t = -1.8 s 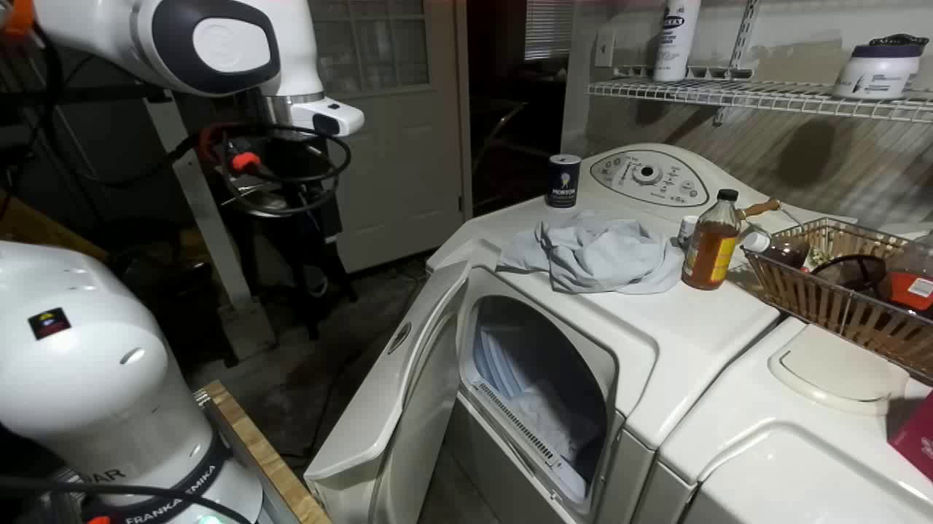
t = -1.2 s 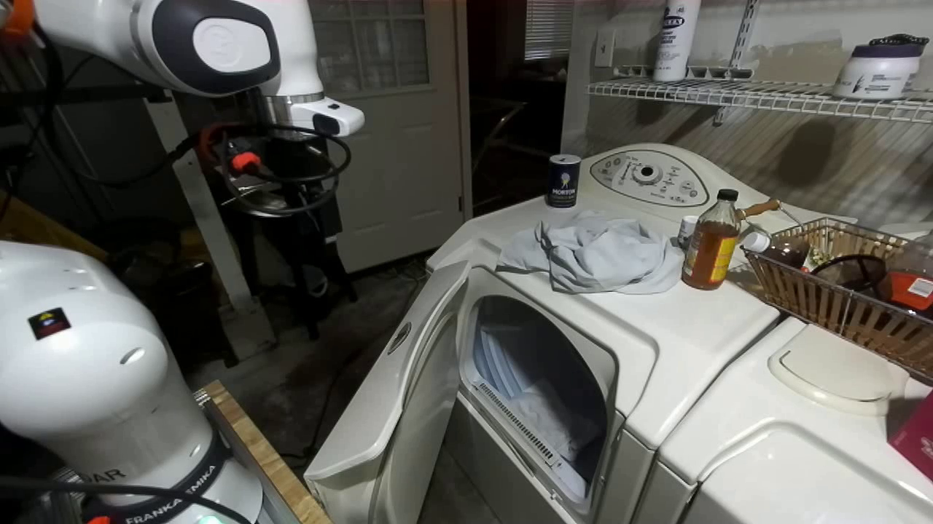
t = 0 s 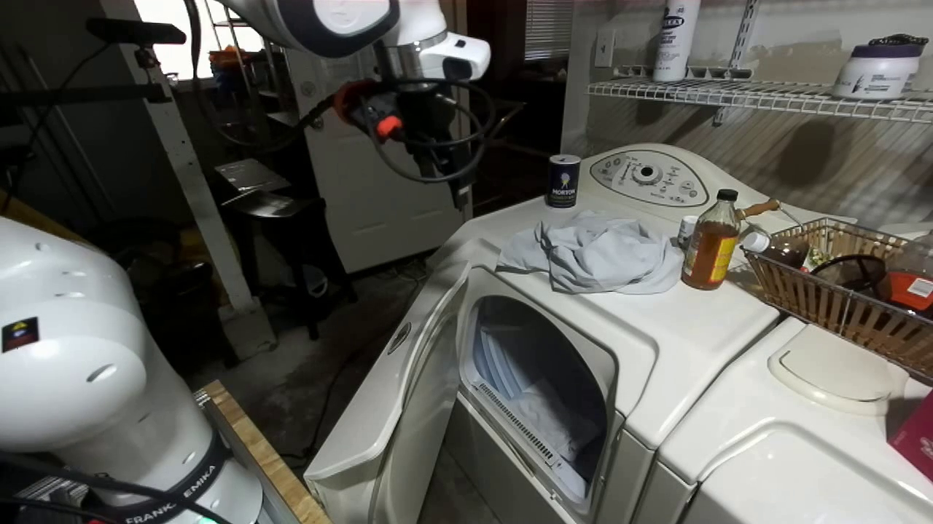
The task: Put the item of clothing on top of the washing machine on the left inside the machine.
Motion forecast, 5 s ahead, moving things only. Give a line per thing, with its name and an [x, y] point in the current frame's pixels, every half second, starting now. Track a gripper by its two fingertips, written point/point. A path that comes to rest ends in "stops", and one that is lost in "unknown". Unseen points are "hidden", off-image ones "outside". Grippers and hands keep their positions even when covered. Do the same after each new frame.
gripper: [464, 205]/[434, 183] [538, 179]/[506, 163] [583, 187]/[551, 173] [599, 205]/[567, 191] [600, 201]/[568, 187] [605, 227]/[573, 213] [619, 248]/[587, 237] [610, 258]/[583, 248] [593, 253]/[584, 249] [583, 249]/[582, 248] [584, 226]/[582, 225]

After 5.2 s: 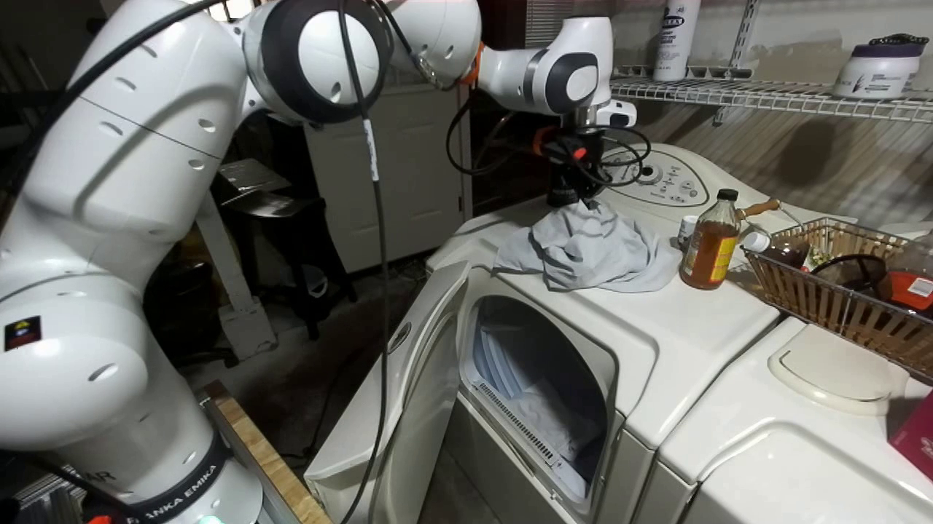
light grey shirt: [592, 249] [589, 212] [593, 138] [620, 115] [635, 172] [633, 225] [630, 245] [628, 257] stops
gripper: [586, 211]/[584, 210] [595, 141]/[594, 140] [602, 8]/[601, 7] outside [651, 36]/[649, 36] [611, 148]/[609, 147] [601, 202]/[600, 202] [597, 244]/[596, 244] [622, 275]/[620, 275] [651, 282]/[633, 278] [663, 288]/[629, 278]

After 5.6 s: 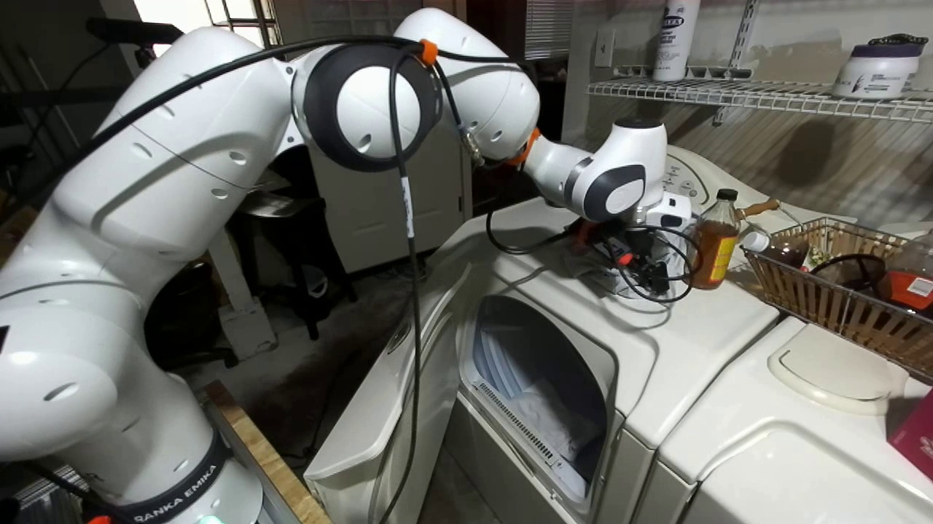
light grey shirt: [627, 262] [623, 245] [613, 222] [573, 220] [527, 243] [496, 314] [494, 391] [510, 408] [507, 413] [515, 429] [521, 445]
gripper: [644, 298]/[621, 280] [612, 273]/[604, 267] [602, 212]/[602, 212] [547, 182]/[547, 182] [498, 220]/[498, 220] [471, 286]/[471, 286] [475, 343]/[475, 343] [500, 372]/[500, 372] [493, 369]/[493, 369] [498, 385]/[498, 385] [507, 414]/[507, 414]

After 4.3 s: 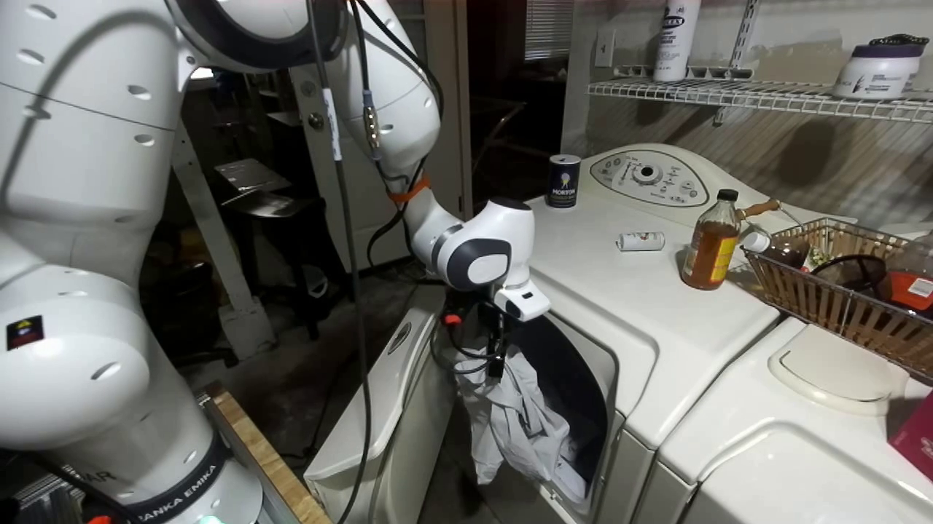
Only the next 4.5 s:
light grey shirt: [512, 418] [519, 442] [523, 449] [521, 447] [519, 448] [525, 451] [525, 450] [538, 444] stops
gripper: [495, 374]/[495, 374] [503, 405]/[503, 405] [512, 410]/[512, 410] [509, 405]/[509, 405] [507, 402]/[507, 402] [521, 400]/[521, 400] [537, 395]/[537, 395] [550, 386]/[550, 386] [550, 387]/[550, 387] [559, 384]/[559, 384]

